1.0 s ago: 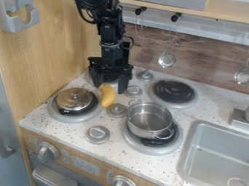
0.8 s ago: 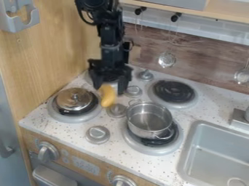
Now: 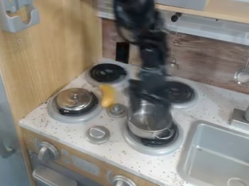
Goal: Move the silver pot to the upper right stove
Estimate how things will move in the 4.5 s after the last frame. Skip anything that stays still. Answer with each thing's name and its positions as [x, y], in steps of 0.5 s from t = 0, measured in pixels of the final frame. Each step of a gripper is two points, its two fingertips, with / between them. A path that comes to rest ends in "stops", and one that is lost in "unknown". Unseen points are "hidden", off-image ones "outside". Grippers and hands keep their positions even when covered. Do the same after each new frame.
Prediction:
silver pot: [150, 120] [152, 121] [155, 122] [159, 115] [162, 89] [170, 86] [174, 85] [175, 87] [176, 89] [177, 91]
black robot gripper: [135, 113]/[162, 122] [161, 125]/[186, 139] [168, 130]/[187, 142] [171, 127]/[175, 132] [173, 100]/[176, 104] [178, 98]/[182, 102] [181, 97]/[184, 101] [165, 95]/[175, 102] [150, 93]/[166, 103] [138, 92]/[159, 104]

